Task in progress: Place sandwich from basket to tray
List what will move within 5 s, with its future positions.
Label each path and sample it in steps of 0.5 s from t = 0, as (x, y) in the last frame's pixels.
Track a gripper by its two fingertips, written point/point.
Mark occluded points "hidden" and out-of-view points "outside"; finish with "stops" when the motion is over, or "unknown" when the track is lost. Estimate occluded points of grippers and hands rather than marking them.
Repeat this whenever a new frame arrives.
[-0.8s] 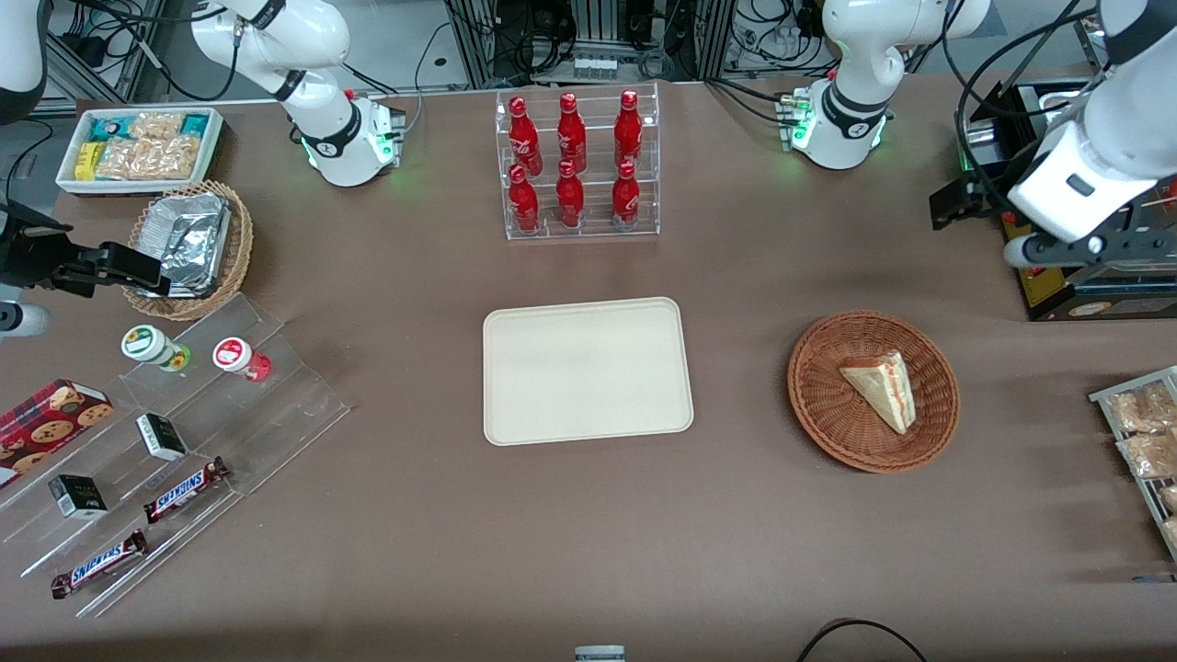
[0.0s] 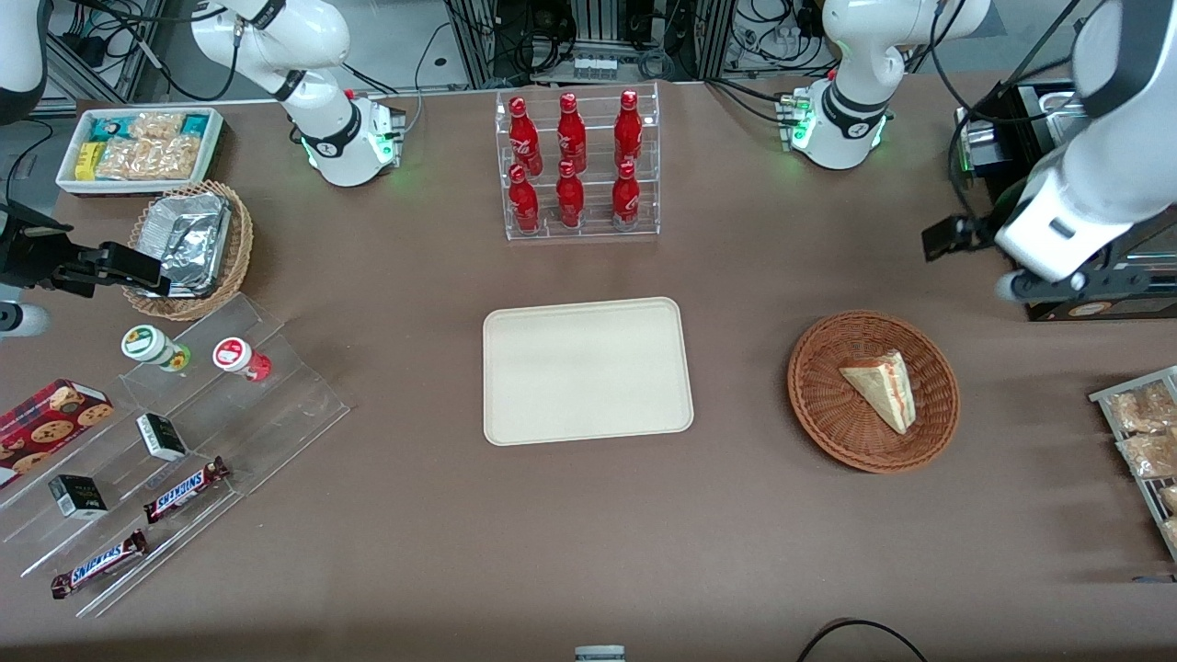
triangular sandwich: (883, 388) (883, 388) (883, 388) (883, 388) (883, 388) (867, 381) (851, 375) (756, 369) (663, 366) (611, 368) (600, 371)
gripper: (931, 253)/(1002, 249) (896, 321)/(956, 316) (899, 348)/(952, 336) (885, 380)/(924, 351) (870, 386)/(907, 356) (872, 376)/(887, 364) (861, 353)/(870, 348) (749, 334)/(759, 332) (645, 332)/(655, 331) (595, 340)/(604, 338) (596, 349)/(605, 347)

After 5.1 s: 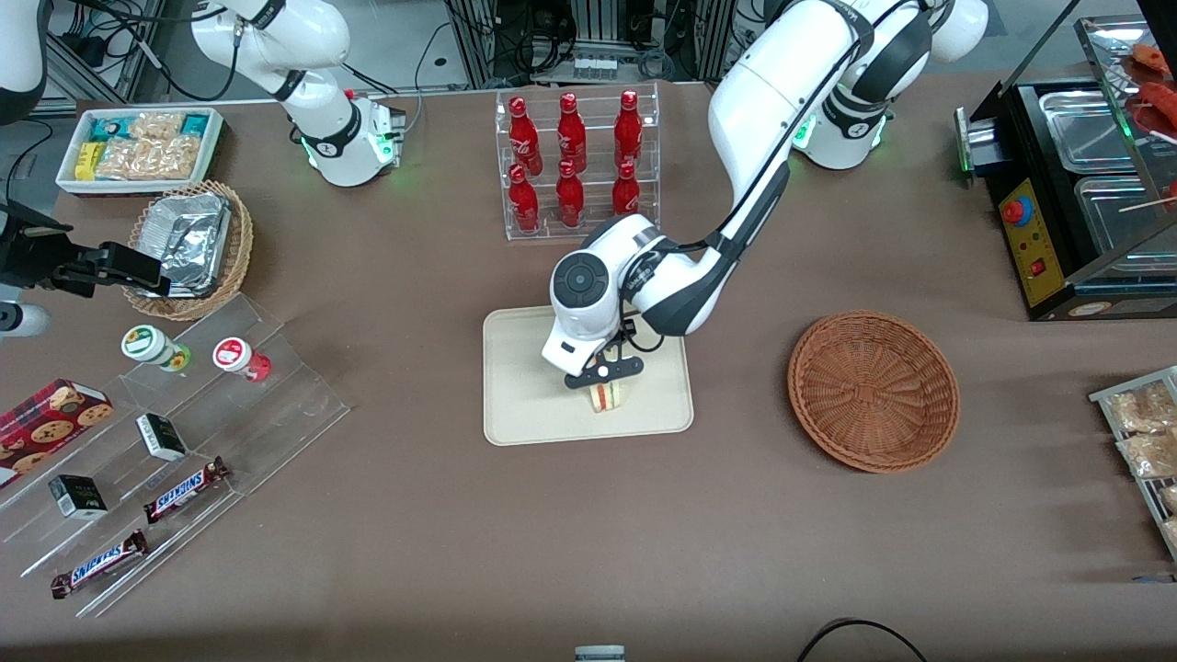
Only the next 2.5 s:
gripper: (592, 350)/(606, 347) (571, 357)/(617, 346) (630, 363)/(685, 350) (725, 374)/(785, 366) (821, 348)/(885, 346) (911, 273)/(980, 272)

